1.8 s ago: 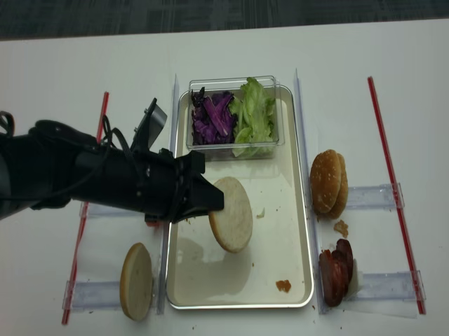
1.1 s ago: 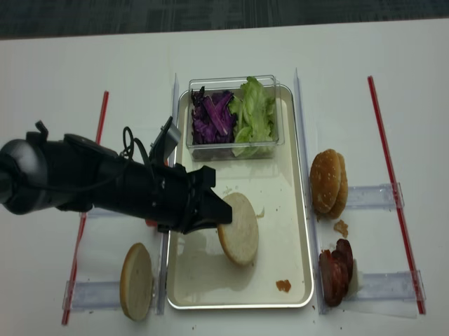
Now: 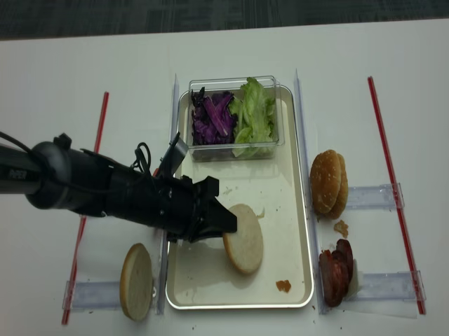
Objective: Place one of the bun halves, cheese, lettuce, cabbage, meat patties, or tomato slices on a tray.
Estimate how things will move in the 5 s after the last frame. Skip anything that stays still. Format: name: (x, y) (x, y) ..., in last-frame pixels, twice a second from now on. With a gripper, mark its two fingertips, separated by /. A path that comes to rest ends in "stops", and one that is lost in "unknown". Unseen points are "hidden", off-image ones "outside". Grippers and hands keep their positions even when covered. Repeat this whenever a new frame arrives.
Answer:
pale round bun half: (243, 239) (246, 238) (245, 241) (246, 242) (248, 244) stops
robot's left gripper: (247, 228)/(252, 225) (245, 228)/(259, 219) (244, 230)/(261, 219) (238, 232)/(258, 223) (230, 224)/(251, 217) (220, 202)/(243, 198) (210, 191)/(235, 190) (182, 191)/(208, 192) (150, 186)/(177, 191) (109, 163)/(138, 169) (50, 151)/(81, 154)

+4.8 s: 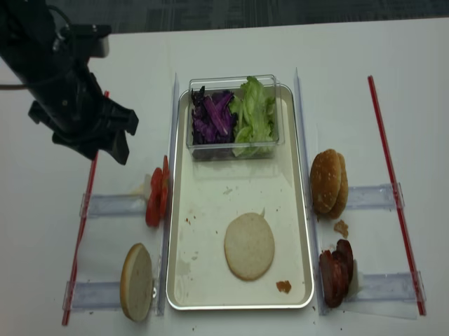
robot's left gripper: (76, 150)/(106, 154) (18, 147)/(51, 150) (12, 171)/(46, 173) outside/(36, 222) outside/(26, 266) outside/(18, 298) outside/(14, 311) outside/(10, 302) outside/(0, 301) outside outside

